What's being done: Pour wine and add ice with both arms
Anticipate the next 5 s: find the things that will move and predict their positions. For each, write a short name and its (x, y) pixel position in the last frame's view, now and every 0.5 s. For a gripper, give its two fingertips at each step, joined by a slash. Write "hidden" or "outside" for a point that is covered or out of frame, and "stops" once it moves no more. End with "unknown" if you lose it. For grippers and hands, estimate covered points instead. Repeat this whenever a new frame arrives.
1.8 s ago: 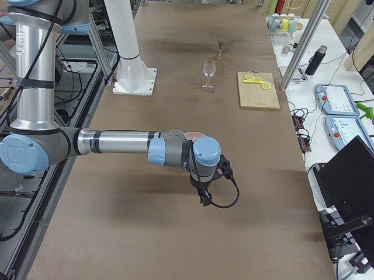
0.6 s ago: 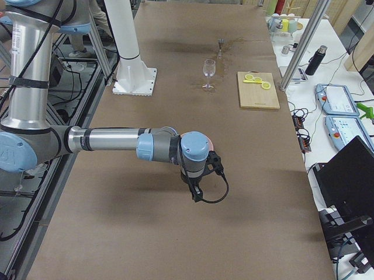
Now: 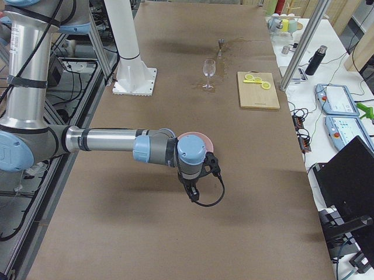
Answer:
robot's left gripper: outside/(202, 0) outside outside/(210, 2) (216, 11)/(213, 13) (222, 26)/(216, 30) (223, 30)/(216, 34) (220, 36)/(214, 39) (221, 39)/(217, 42) (221, 42)/(216, 47) (220, 45)/(215, 50) (223, 47)/(218, 53)
robot's right gripper: (184, 177)/(192, 197) (185, 174)/(192, 194) (186, 170)/(194, 189) (188, 166)/(194, 186) stops

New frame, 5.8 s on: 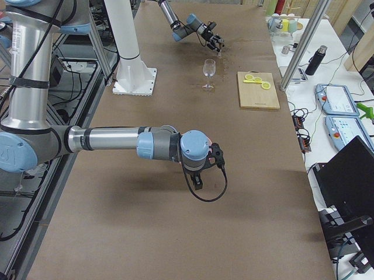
robot's left gripper: (223, 49)/(219, 53) (223, 49)/(219, 54) (223, 50)/(219, 54) (222, 51)/(220, 54) (222, 52)/(221, 53) (223, 50)/(222, 51) (223, 49)/(222, 50) (224, 47)/(222, 49) (224, 45)/(222, 47) (226, 44)/(224, 46) (219, 51)/(217, 53)
robot's right gripper: (190, 164)/(196, 184) (190, 163)/(196, 184) (190, 163)/(196, 183) (190, 163)/(196, 183) (190, 164)/(196, 184) (190, 164)/(196, 184) (190, 163)/(197, 183) (191, 164)/(198, 184) (190, 169)/(195, 189) (191, 167)/(197, 188) (195, 157)/(202, 177)

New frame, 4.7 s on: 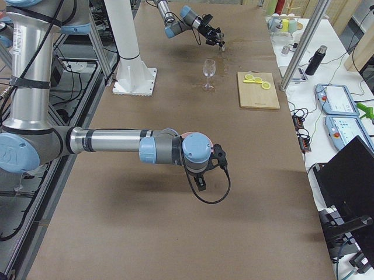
steel jigger: (221, 43) (216, 47) (214, 49) (214, 49) (214, 50) (213, 50) (213, 51) (214, 50) (215, 50) (216, 49) (218, 46)
robot's left gripper: (224, 46)/(222, 48) (218, 52)/(216, 55) (218, 54)/(216, 57) (219, 52)/(217, 55) (220, 52)/(218, 55) (218, 53)/(216, 55) (217, 53)/(215, 56) (218, 52)/(216, 55) (219, 51)/(218, 54) stops
robot's right gripper: (193, 165)/(200, 185) (196, 154)/(203, 173) stops

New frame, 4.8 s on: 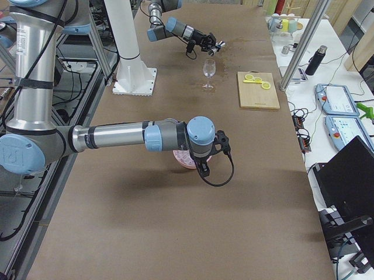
steel jigger: (216, 48) (220, 42) (225, 36) (229, 31) (233, 30) (237, 28) (236, 29) (235, 30) (234, 30) stops
robot's left gripper: (220, 50)/(219, 52) (222, 45)/(221, 48) (226, 39)/(225, 42) (231, 32)/(231, 34) (236, 27)/(236, 29) (237, 31)/(238, 33) (236, 32)/(237, 33) (235, 32)/(235, 34) (234, 33)/(235, 35) (234, 34)/(234, 35) (231, 33)/(233, 38)
robot's right gripper: (196, 153)/(203, 172) (196, 153)/(203, 172) (197, 153)/(204, 172) (199, 155)/(206, 174) (200, 155)/(208, 174) (200, 154)/(208, 173) (200, 153)/(208, 172) (200, 153)/(208, 171) (200, 151)/(209, 170) stops

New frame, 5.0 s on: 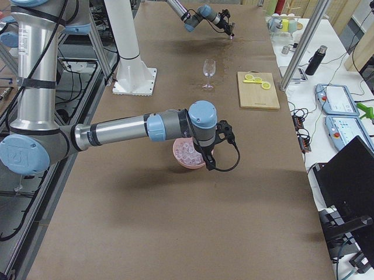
robot's left gripper: (232, 33)/(233, 38) (227, 31)/(229, 37) (221, 25)/(222, 29) (221, 11)/(222, 15) (219, 2)/(217, 8) (213, 2)/(212, 7) stops
robot's right gripper: (201, 149)/(209, 167) (201, 147)/(209, 165) (201, 145)/(210, 163) (201, 145)/(210, 163) (200, 146)/(208, 163) (202, 139)/(209, 156) (201, 137)/(207, 152) (196, 136)/(203, 150) (191, 141)/(198, 155) (189, 141)/(195, 154) (189, 144)/(196, 156)

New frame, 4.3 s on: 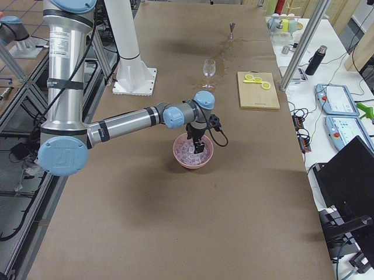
clear ice cube: (195, 153) (195, 153) (195, 153) (196, 146) (201, 119) (206, 93) (207, 76) (207, 63) (209, 60) (211, 61) (212, 62)
robot's right gripper: (190, 141)/(196, 154) (189, 142)/(195, 155) (190, 145)/(196, 156) (191, 148)/(194, 152) (197, 130)/(199, 133) (207, 91)/(208, 95) (206, 63)/(206, 67) (206, 58)/(206, 62) (208, 58)/(208, 61) (210, 57)/(210, 61) (211, 54)/(212, 63)

